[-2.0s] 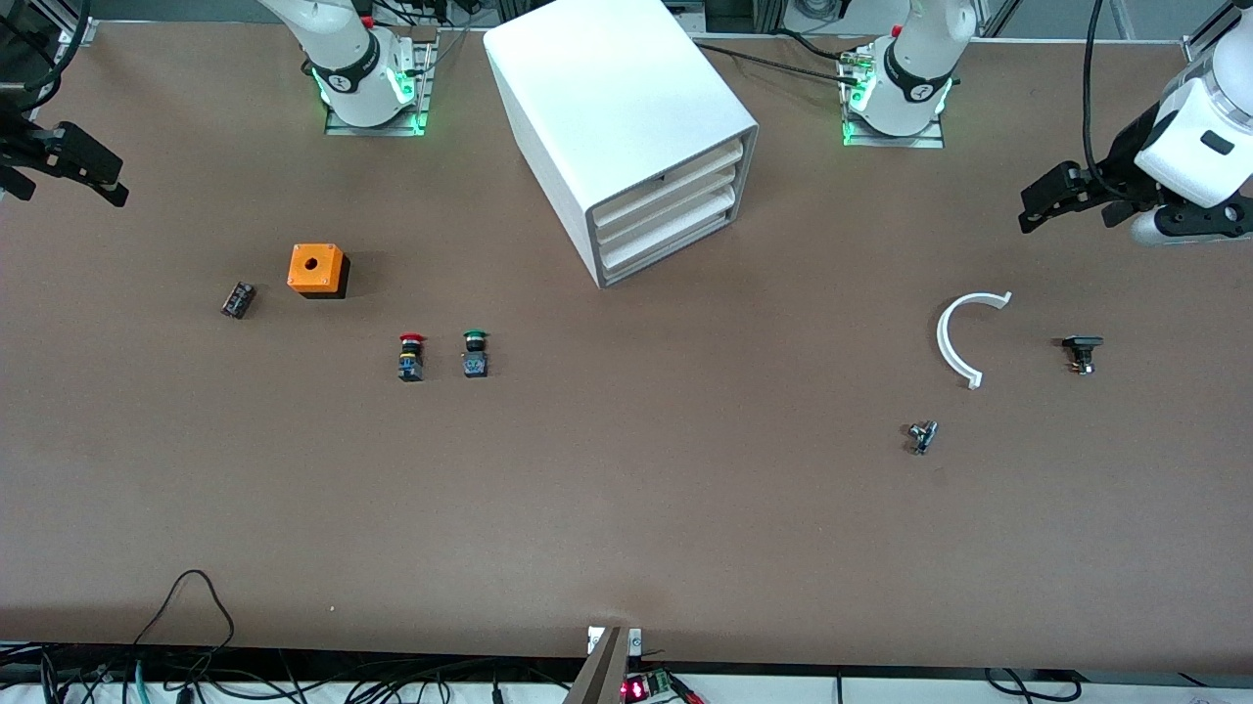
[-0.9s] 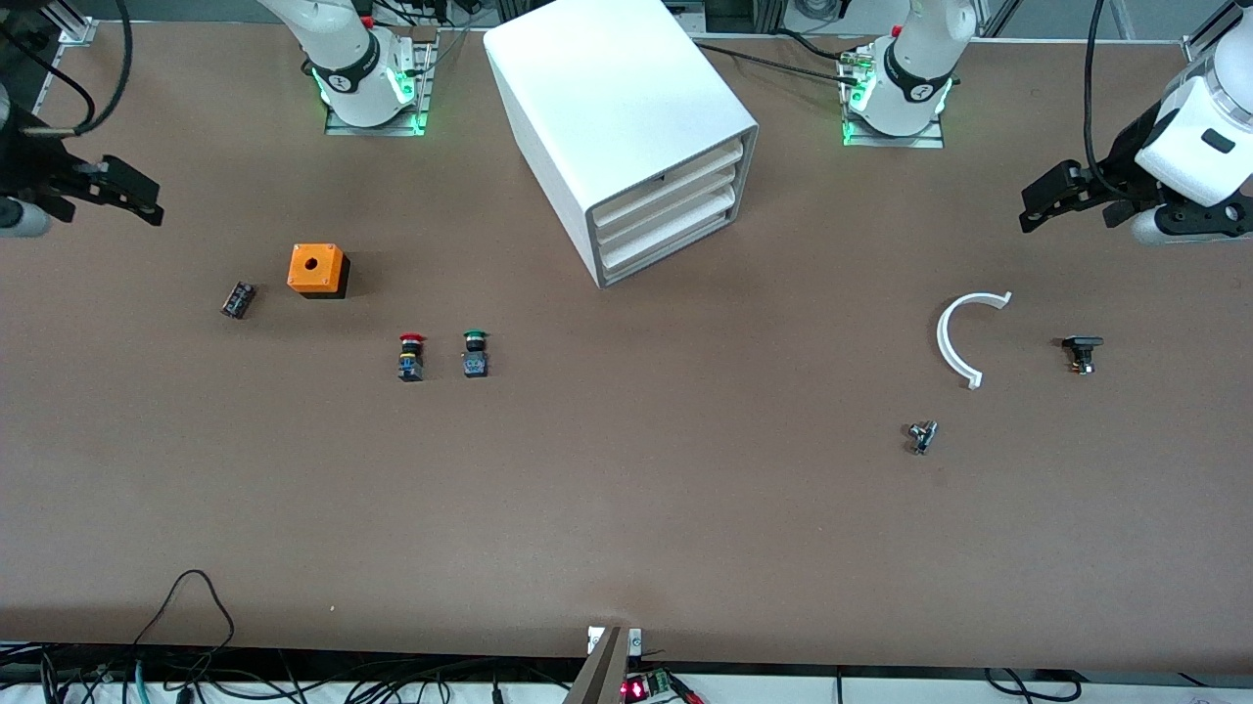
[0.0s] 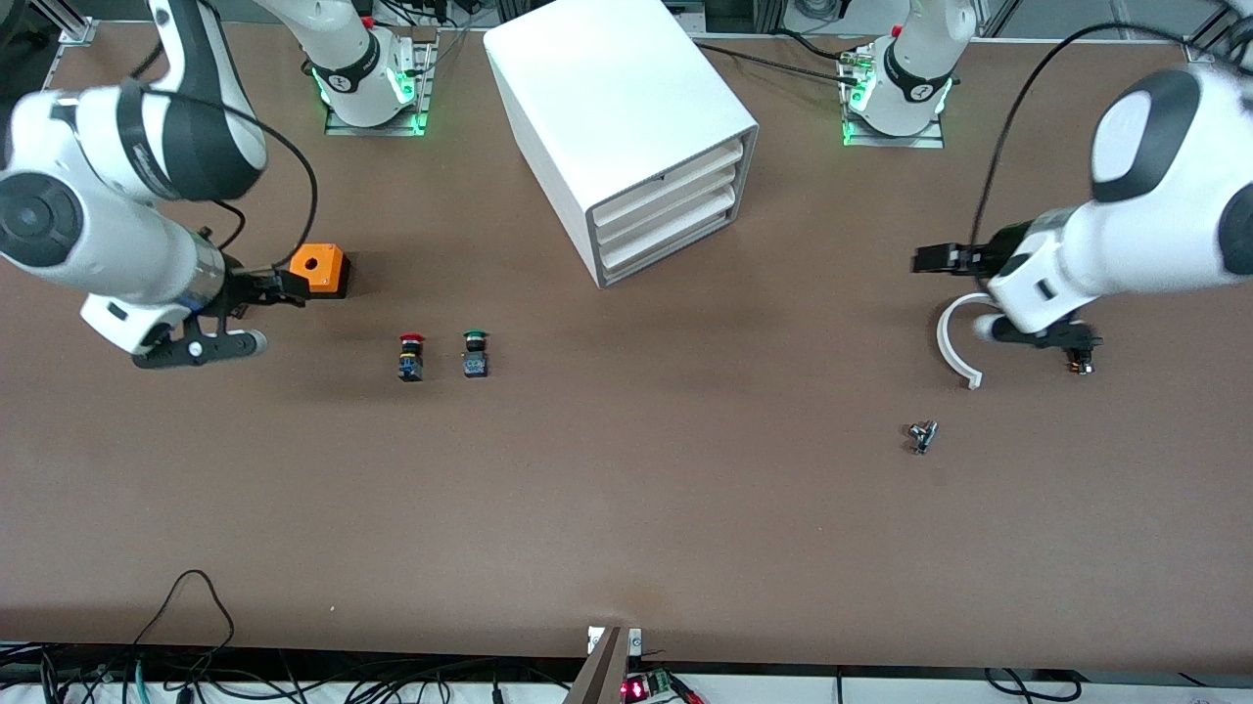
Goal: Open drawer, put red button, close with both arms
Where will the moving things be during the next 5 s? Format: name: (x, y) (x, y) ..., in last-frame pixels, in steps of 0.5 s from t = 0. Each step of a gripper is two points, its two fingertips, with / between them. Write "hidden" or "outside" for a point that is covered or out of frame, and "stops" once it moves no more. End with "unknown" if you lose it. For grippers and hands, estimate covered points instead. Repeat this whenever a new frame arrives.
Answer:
red push button: (411, 356) (411, 356) (411, 356) (411, 356) (411, 356) (411, 356) (413, 356) (420, 350) (475, 321) (589, 293) (638, 274)
white drawer: (638, 153) (638, 153) (638, 153) (639, 154) (648, 169) (699, 250) stops
robot's left gripper: (916, 264)/(976, 269) (766, 253)/(801, 261) (700, 208)/(731, 220) (682, 190)/(709, 201) (698, 219)/(709, 223) (755, 301)/(771, 304) (890, 350)/(919, 354) (1028, 270)/(1089, 283) (1064, 241)/(1138, 248) stops
robot's right gripper: (230, 308)/(298, 300) (289, 346)/(349, 335) (344, 358)/(398, 353) (367, 358)/(419, 359) (379, 363)/(428, 363) (395, 361)/(431, 360) (404, 365)/(422, 365) (402, 370)/(421, 367) (462, 361)/(483, 352) (580, 312)/(596, 295) (674, 278)/(677, 258)

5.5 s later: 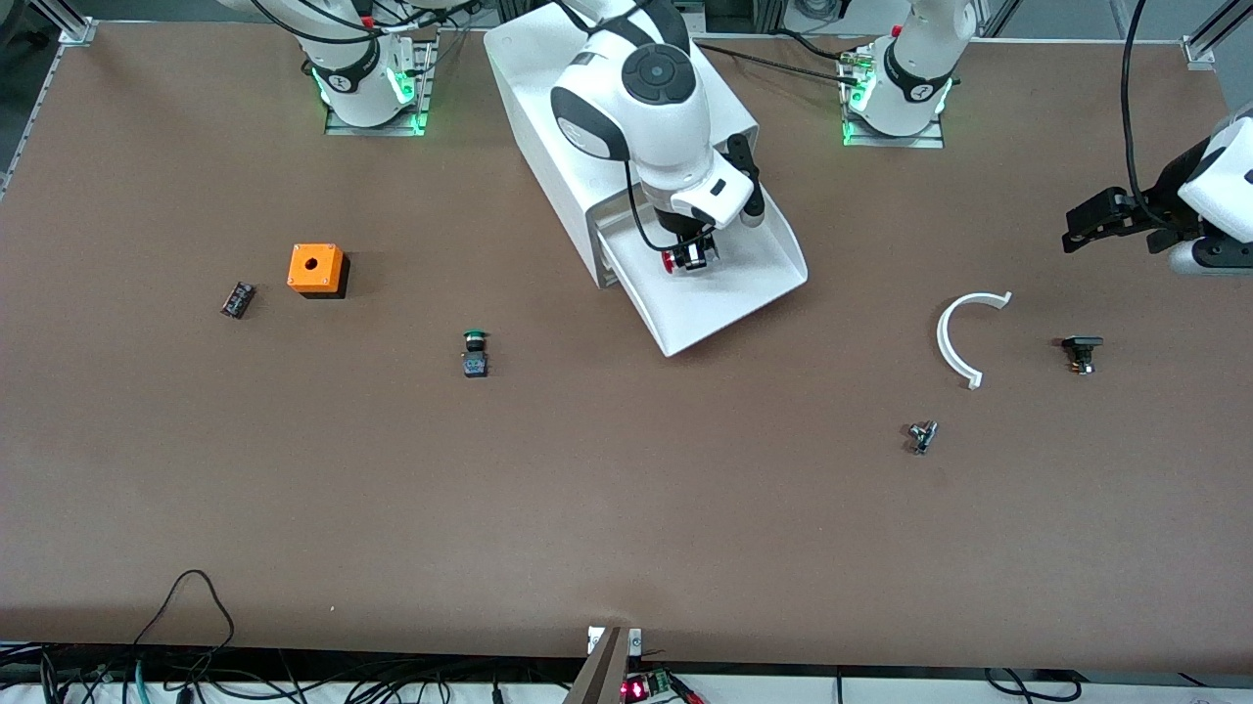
white drawer: (699, 250) (699, 250) (699, 250) (699, 250) (699, 250) (699, 250) (679, 219) (649, 171) (638, 153) stops
robot's left gripper: (1067, 246)/(1145, 246) (1069, 246)/(1146, 247) (1070, 250)/(1147, 250) (1018, 287)/(1087, 284) (846, 358)/(900, 346) (767, 351)/(813, 335) (704, 279)/(754, 274) (682, 234)/(732, 234) (735, 295)/(786, 286) (888, 276)/(954, 267) (1033, 212)/(1110, 206)
robot's right gripper: (696, 268)/(692, 250) (695, 271)/(689, 251) (686, 287)/(681, 237) (577, 346)/(603, 290) (438, 375)/(500, 343) (307, 327)/(382, 326) (144, 302)/(219, 320) (92, 286)/(168, 297) (104, 248)/(179, 253) (101, 259)/(176, 264) (93, 260)/(171, 265)

